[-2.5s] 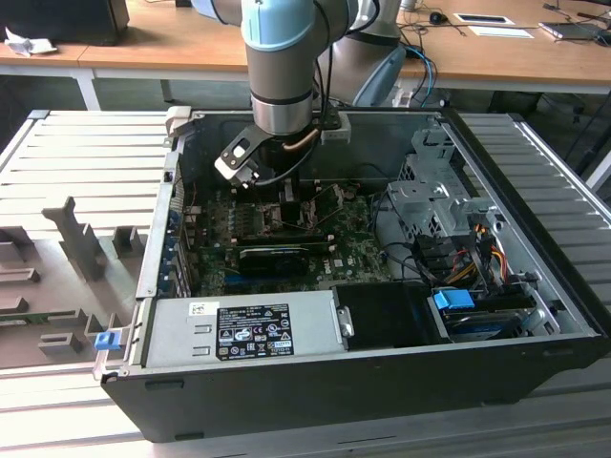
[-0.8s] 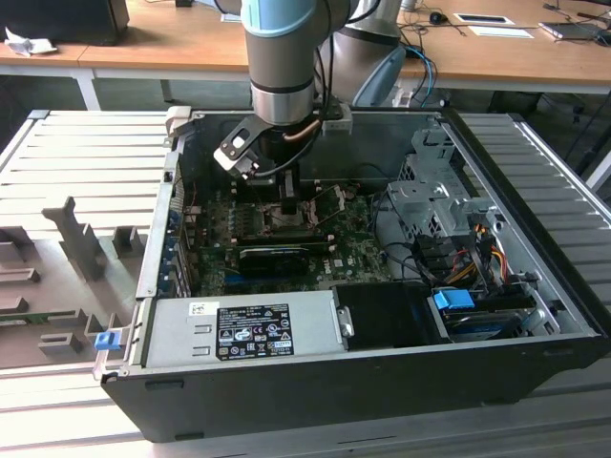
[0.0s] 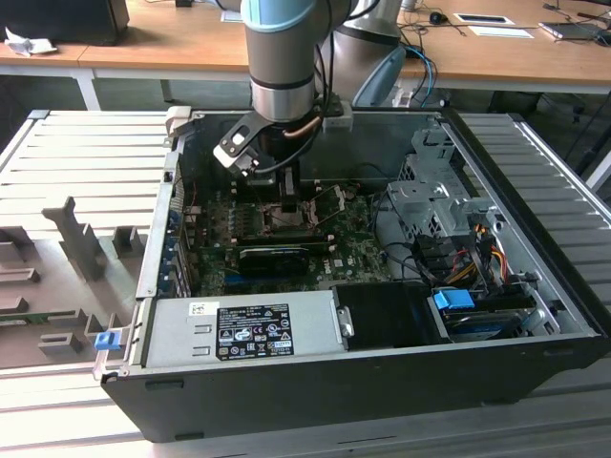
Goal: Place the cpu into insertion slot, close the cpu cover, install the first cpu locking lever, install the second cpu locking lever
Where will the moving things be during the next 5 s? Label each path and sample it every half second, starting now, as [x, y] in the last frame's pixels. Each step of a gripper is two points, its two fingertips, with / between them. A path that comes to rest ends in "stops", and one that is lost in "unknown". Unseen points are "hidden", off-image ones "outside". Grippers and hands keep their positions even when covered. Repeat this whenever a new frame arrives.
gripper: [290, 218]/[290, 218] [292, 218]/[292, 218] [295, 213]/[295, 213] [296, 208]/[296, 208] [297, 205]/[297, 205] [302, 204]/[302, 204] [304, 203]/[304, 202] [305, 196]/[305, 196] [308, 196]/[308, 196] [314, 196]/[314, 195] [315, 194]/[315, 194]

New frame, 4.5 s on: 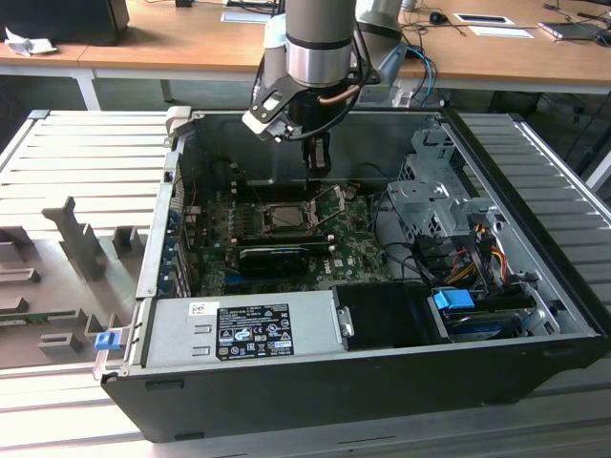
gripper: [314, 196]/[314, 195] [315, 194]/[315, 194] [317, 192]/[317, 192] [322, 190]/[322, 190] [326, 187]/[326, 187] [333, 187]/[333, 186] [338, 188]/[338, 187] [341, 188]/[341, 188] [343, 188]/[343, 188] stops

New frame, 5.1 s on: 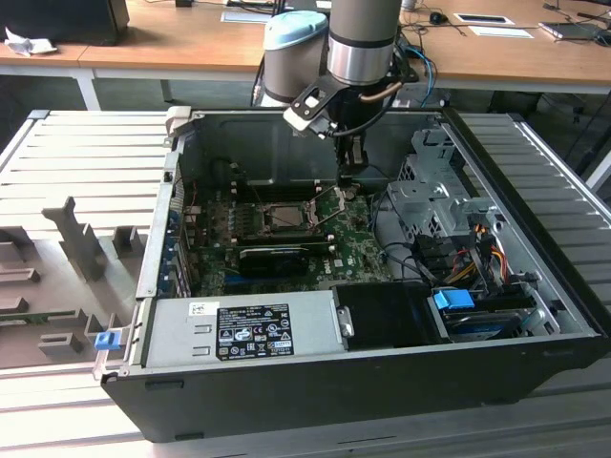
metal cpu cover frame: [327, 205] [327, 205] [326, 205] [325, 204] [324, 204] [323, 203] [319, 202] [315, 202] [311, 201] [307, 200] [298, 207]
gripper: [346, 192]/[346, 192] [347, 195]/[346, 195] [351, 197]/[351, 196] [357, 201]/[357, 201] [353, 203]/[353, 203] [345, 204]/[345, 204] [336, 204]/[336, 204] [330, 205]/[330, 204] [327, 205]/[327, 204] [316, 206]/[316, 205] [306, 211]/[306, 211]

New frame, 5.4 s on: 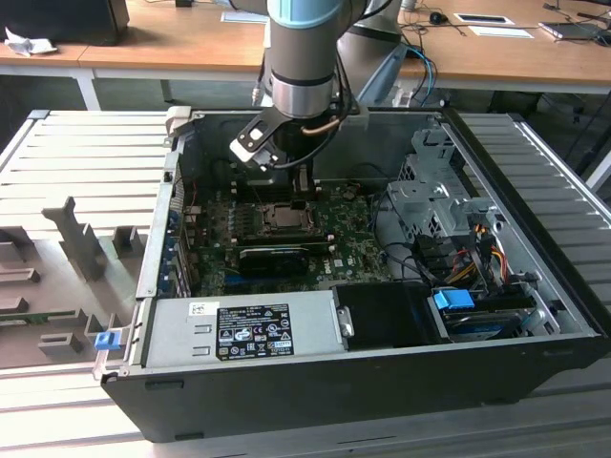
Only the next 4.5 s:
gripper: [299, 216]/[299, 215] [296, 218]/[296, 218] [292, 219]/[292, 219] [282, 222]/[282, 222] [278, 225]/[278, 224] [278, 224]/[278, 224] [281, 221]/[281, 220] [290, 220]/[290, 220] stops

